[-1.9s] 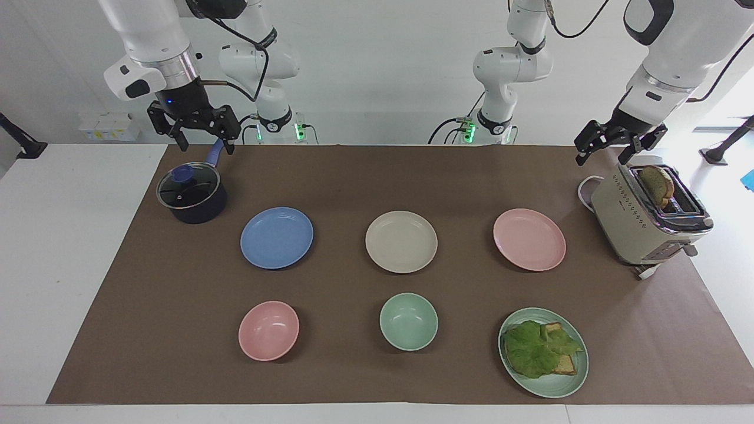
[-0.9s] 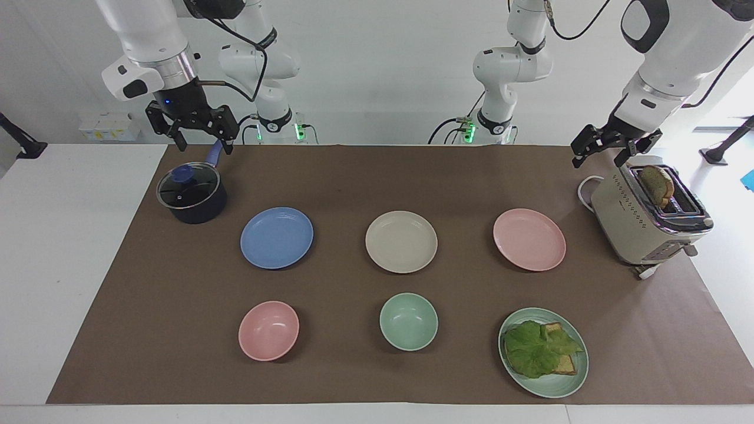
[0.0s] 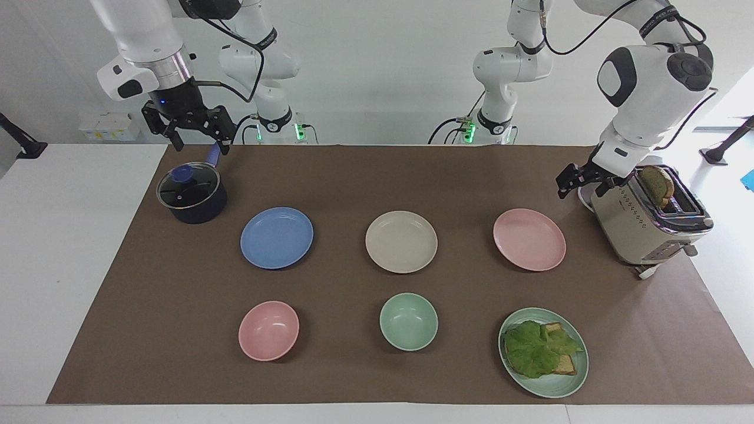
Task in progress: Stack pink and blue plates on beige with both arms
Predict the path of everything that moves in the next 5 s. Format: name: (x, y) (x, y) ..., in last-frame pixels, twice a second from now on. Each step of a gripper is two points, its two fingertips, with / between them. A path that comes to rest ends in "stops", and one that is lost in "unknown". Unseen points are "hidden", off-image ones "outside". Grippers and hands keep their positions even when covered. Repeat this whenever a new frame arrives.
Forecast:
pink plate: (529, 239) (529, 239) (529, 239) (529, 239) (529, 239) (525, 238) (518, 230) (487, 223) (447, 223) (405, 239) (402, 240)
robot's left gripper: (563, 195)/(598, 193) (553, 215)/(587, 213) (553, 229)/(584, 227) (548, 242)/(578, 239) (546, 241)/(566, 238) (553, 233)/(556, 233) (549, 219)/(551, 219) (488, 212)/(490, 212) (439, 224)/(441, 224) (436, 229)/(454, 227) (504, 238)/(536, 237)

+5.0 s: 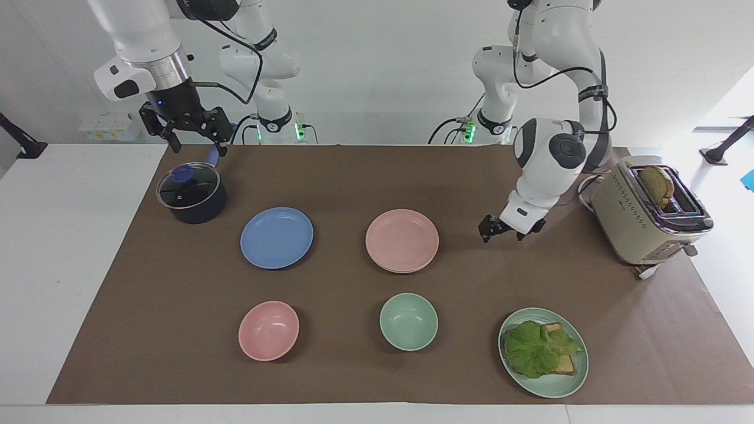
blue plate: (277, 238) (277, 238) (277, 238) (277, 238) (277, 238) (277, 238) (277, 238) (278, 238) (296, 237) (346, 232) (384, 230)
robot's left gripper: (508, 237)/(541, 236) (553, 196)/(591, 196) (558, 186)/(598, 187) stops
robot's right gripper: (178, 153)/(220, 157) (185, 182)/(226, 185) (200, 222)/(237, 224) (219, 242)/(252, 243) (225, 247)/(257, 248) (230, 249)/(260, 248) (240, 244)/(260, 242) (245, 243)/(248, 243) (265, 238)/(267, 237) (322, 226)/(324, 225) (355, 227)/(357, 227)

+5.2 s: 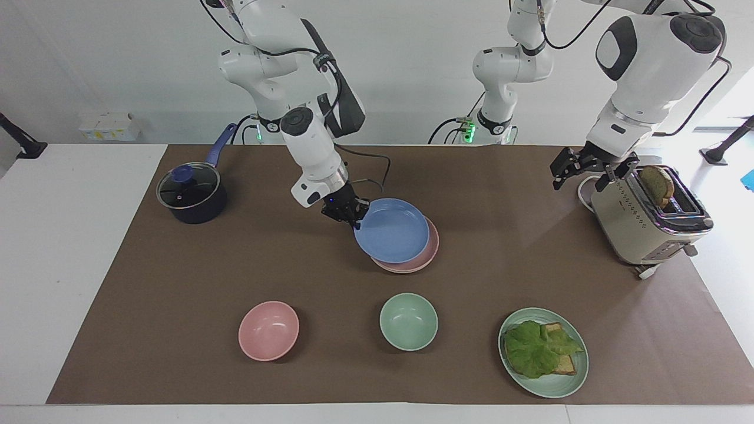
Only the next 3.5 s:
robot's right gripper: (361, 227)/(363, 227) (370, 229)/(372, 228) (370, 231)/(372, 231) (364, 231)/(378, 230) (334, 230)/(366, 228) (251, 204)/(285, 206) (196, 159)/(236, 163) (187, 146)/(229, 151)

